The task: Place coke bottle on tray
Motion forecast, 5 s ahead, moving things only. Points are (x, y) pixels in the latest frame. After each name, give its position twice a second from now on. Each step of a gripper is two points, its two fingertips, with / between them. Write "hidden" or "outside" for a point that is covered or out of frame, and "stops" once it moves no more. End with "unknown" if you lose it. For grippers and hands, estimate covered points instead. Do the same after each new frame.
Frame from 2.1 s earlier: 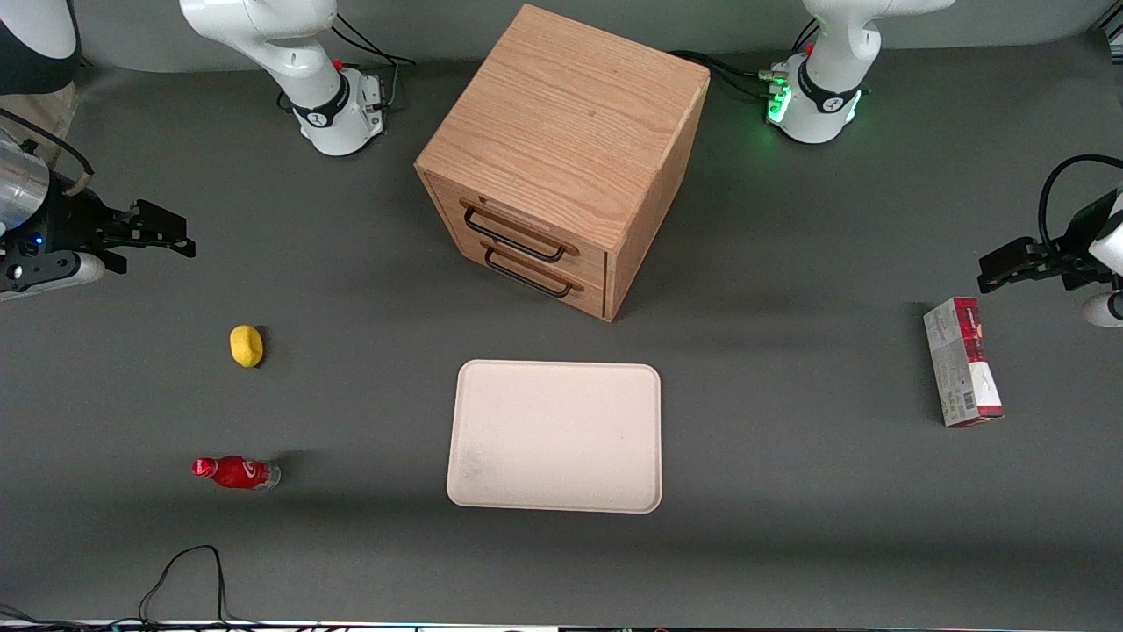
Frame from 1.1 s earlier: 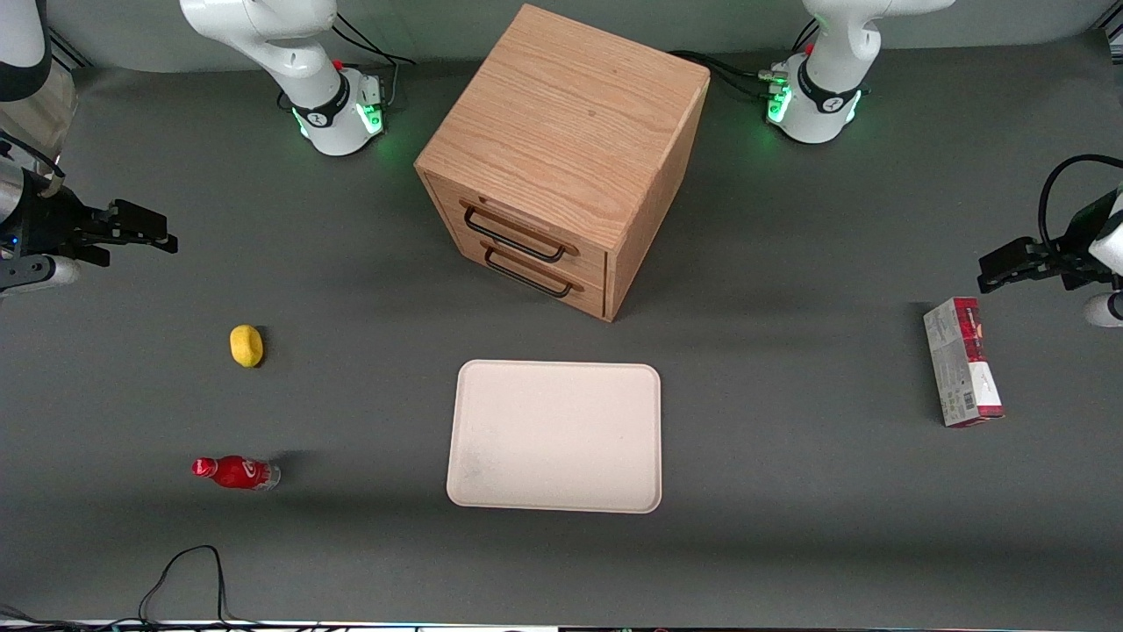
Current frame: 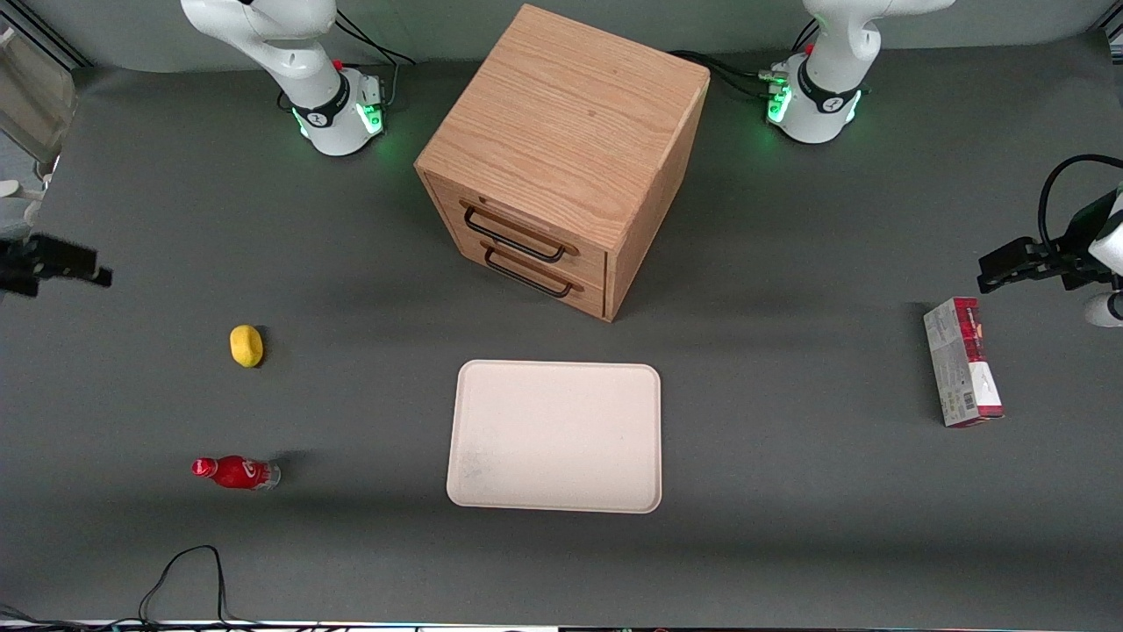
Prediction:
red coke bottle: (239, 472) (239, 472) (239, 472) (239, 472) (239, 472) (239, 472) (239, 472) (237, 472) (228, 458) (253, 425) (317, 384)
gripper: (40, 293)/(107, 284) (1, 355)/(68, 346) (79, 410)/(140, 398) (158, 478)/(217, 465) (171, 483)/(228, 472) (182, 479)/(236, 468) (179, 476)/(233, 465) (199, 473)/(223, 469) (201, 472)/(219, 468) (139, 394)/(160, 390) (66, 317)/(90, 314)

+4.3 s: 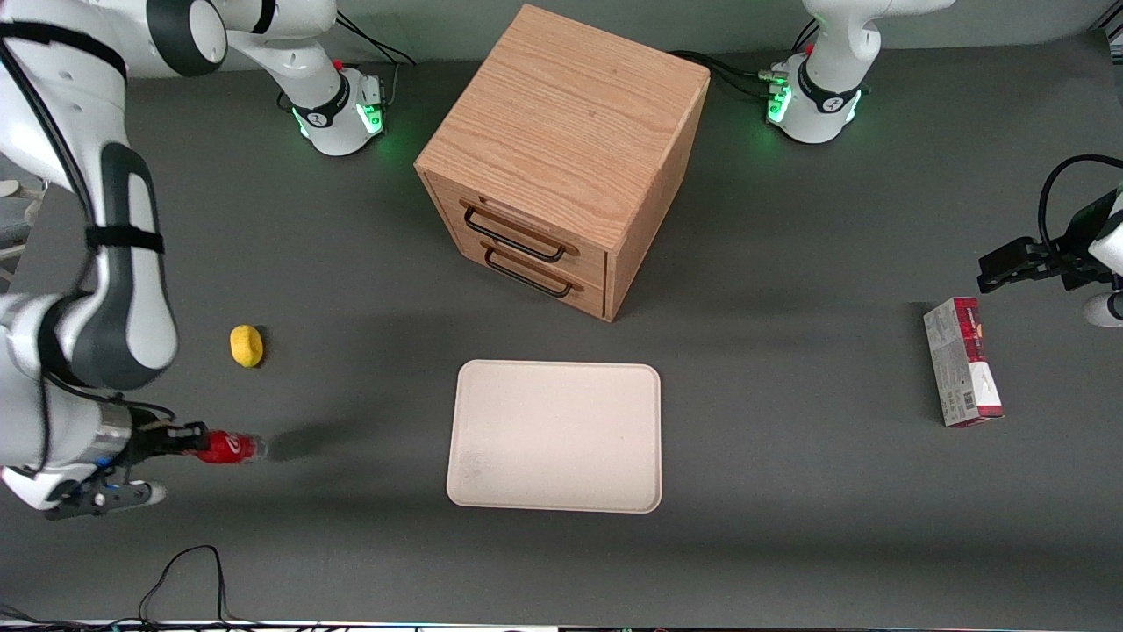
red coke bottle: (221, 446) (285, 404) (349, 363) (413, 321) (437, 352) (459, 385) (473, 420) (463, 455) (464, 465) stops
gripper: (187, 448)/(206, 445) (79, 339)/(102, 335) (124, 320)/(148, 319) (380, 303)/(402, 306) (401, 334)/(422, 339) (442, 378)/(460, 382) (449, 403)/(466, 407) (435, 446)/(452, 451) (437, 460)/(454, 465) (417, 456)/(463, 470) (386, 444)/(439, 457)

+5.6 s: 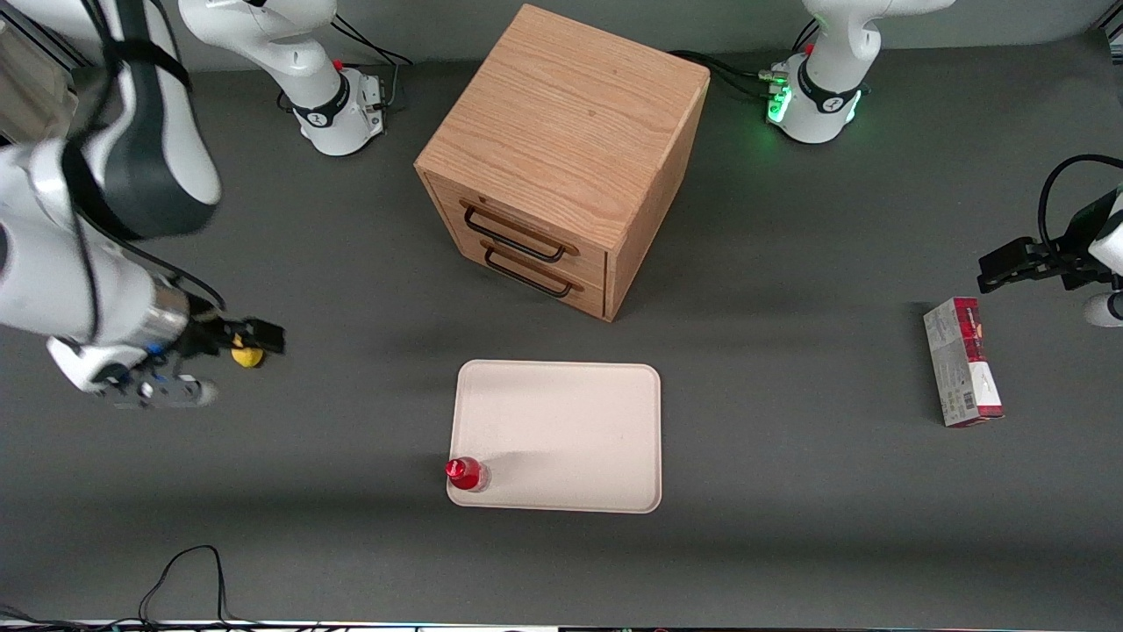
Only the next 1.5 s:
gripper: (218, 347)/(278, 345) (164, 273)/(225, 265) (169, 255)/(231, 243) (153, 253)/(215, 241)

